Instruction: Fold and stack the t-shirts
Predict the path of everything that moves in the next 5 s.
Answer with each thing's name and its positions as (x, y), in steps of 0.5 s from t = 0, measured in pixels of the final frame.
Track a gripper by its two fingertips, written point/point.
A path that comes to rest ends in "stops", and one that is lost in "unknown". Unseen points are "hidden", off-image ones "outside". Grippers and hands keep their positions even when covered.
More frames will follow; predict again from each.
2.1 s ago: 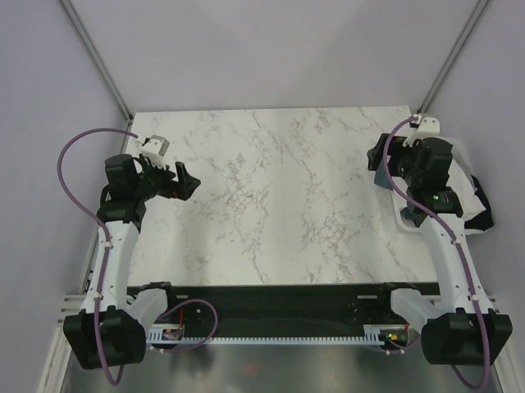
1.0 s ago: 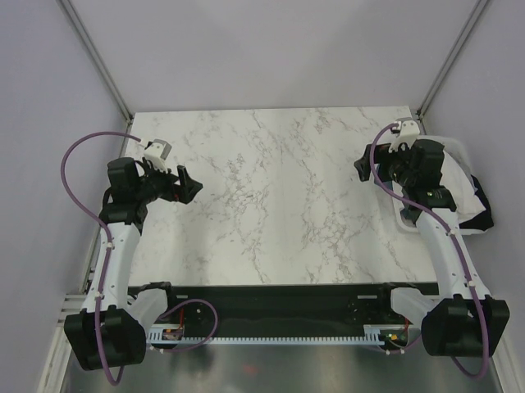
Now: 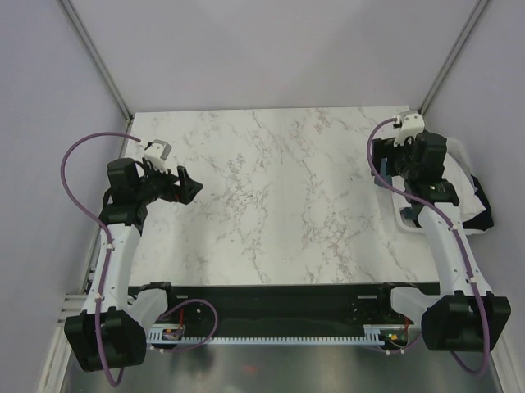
white t-shirt: (440, 183) (440, 183) (438, 180) (412, 152) (290, 72) (262, 210) (262, 210) (262, 210) (262, 210) (264, 204) (262, 198)
robot's left gripper: (179, 177)/(201, 185) (179, 178)/(201, 185) (179, 178)/(201, 185) (179, 178)/(201, 185) (176, 177)/(199, 184) (187, 182)/(205, 188) (245, 216)/(255, 235) (246, 249)/(251, 269) (249, 260)/(251, 270) (246, 214)/(246, 214) (217, 165)/(217, 165)
robot's right gripper: (372, 157)/(400, 152) (385, 163)/(414, 158) (405, 158)/(405, 158) (408, 82)/(408, 82) (348, 63)/(353, 57) (326, 183)/(340, 172) (327, 187)/(341, 175) (331, 190)/(348, 178) (332, 189)/(350, 178) (326, 197)/(342, 187) (287, 228)/(295, 208)

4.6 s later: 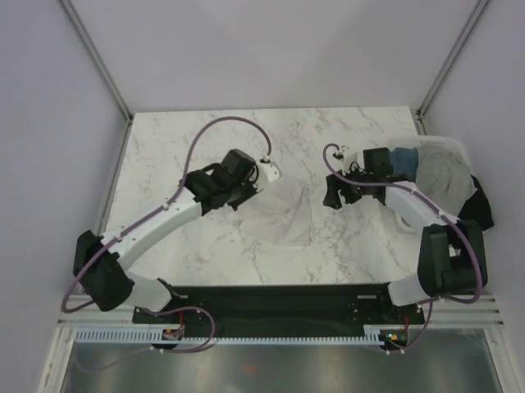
robot's left gripper: (242, 196)/(242, 196) (212, 164)/(212, 164) (205, 158)/(205, 158) (205, 162)/(205, 162) (205, 166)/(205, 166) (205, 168)/(205, 168) (207, 169)/(207, 169) (193, 167)/(211, 180) (192, 180)/(204, 188) (189, 175)/(202, 182) (190, 165)/(204, 170)
robot's right gripper: (323, 202)/(338, 193) (286, 231)/(292, 211) (268, 262)/(267, 241) (250, 251)/(250, 231) (240, 236)/(242, 222) (247, 224)/(247, 224) (295, 168)/(295, 168) (298, 174)/(298, 174) (299, 174)/(299, 174) (301, 175)/(301, 175) (303, 174)/(303, 174)

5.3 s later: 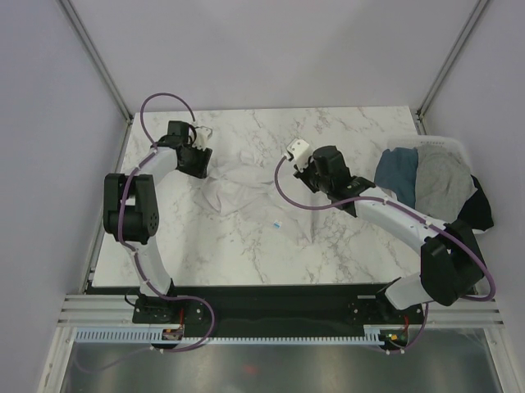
white t-shirt: (267, 194) (267, 194) (267, 194) (263, 166) (273, 144) (277, 161) (285, 189) stops
robot's left gripper: (193, 171)/(205, 175) (195, 178)/(205, 181) (200, 180)/(200, 180) (181, 137)/(181, 137) (167, 118)/(167, 118) (173, 123)/(173, 123) (201, 174)/(201, 174) (197, 174)/(210, 178) (202, 185)/(212, 187) (202, 191)/(212, 192) (202, 190)/(212, 192)
robot's right gripper: (305, 173)/(305, 173) (306, 173)/(306, 173) (308, 172)/(308, 172) (349, 130)/(349, 130) (390, 80)/(390, 80) (379, 103)/(379, 103) (353, 156)/(353, 156) (349, 156)/(349, 156) stops

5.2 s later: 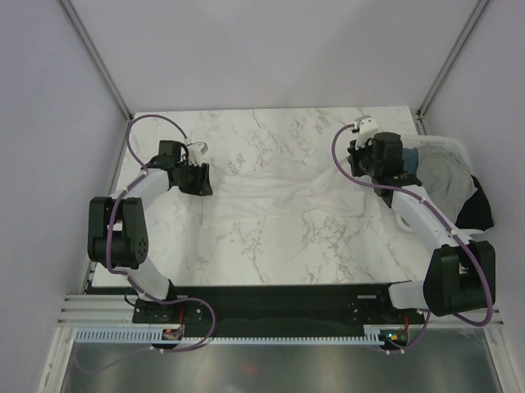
white t-shirt: (285, 191) (285, 191) (285, 191) (285, 189) (284, 180) (283, 167) (284, 174) (284, 183) (280, 198) (268, 214) (271, 193)
robot's left gripper: (202, 190)/(212, 192) (201, 195)/(211, 196) (204, 195)/(209, 196) (205, 190)/(205, 190) (193, 159)/(193, 159) (181, 144)/(181, 144) (143, 130)/(143, 130) (124, 129)/(124, 129) (170, 122)/(170, 122) (198, 150)/(198, 150) (195, 129)/(195, 129)
robot's right gripper: (349, 158)/(349, 158) (349, 160)/(349, 160) (349, 159)/(349, 159) (350, 159)/(350, 159) (359, 136)/(359, 136) (379, 111)/(379, 111) (424, 97)/(424, 97) (460, 90)/(460, 90) (386, 98)/(386, 98) (349, 137)/(349, 137) (343, 99)/(343, 99)

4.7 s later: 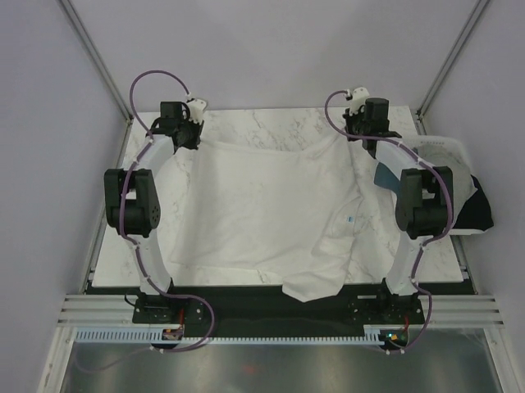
white t-shirt: (268, 210) (273, 184) (273, 181) (272, 188) (272, 191) stops
robot's left gripper: (199, 141)/(199, 141) (194, 128)/(194, 128) (192, 129)/(192, 129) (191, 132)/(191, 132) (194, 153)/(194, 153) (192, 152)/(192, 152) (192, 162)/(192, 162) (181, 168)/(199, 174) (191, 159)/(214, 166) (210, 192)/(229, 198) (211, 196)/(229, 202)
robot's right gripper: (347, 128)/(347, 128) (341, 93)/(341, 93) (331, 114)/(331, 114) (343, 121)/(343, 121) (344, 146)/(344, 146) (342, 155)/(342, 155) (339, 163)/(339, 163) (340, 163)/(349, 159) (321, 166)/(330, 160) (291, 191)/(296, 185) (294, 189)/(298, 183)

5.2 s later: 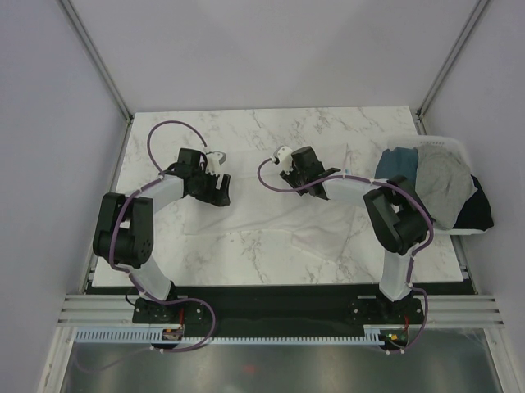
robot's right gripper: (296, 185)/(301, 180) (301, 183)/(301, 183) (300, 180)/(300, 180) (300, 179)/(304, 176) (303, 179)/(303, 179) (295, 177)/(295, 177) (298, 177)/(304, 170) (306, 178)/(311, 173) (303, 178)/(303, 178) (312, 176)/(319, 172) (332, 167)/(338, 166)

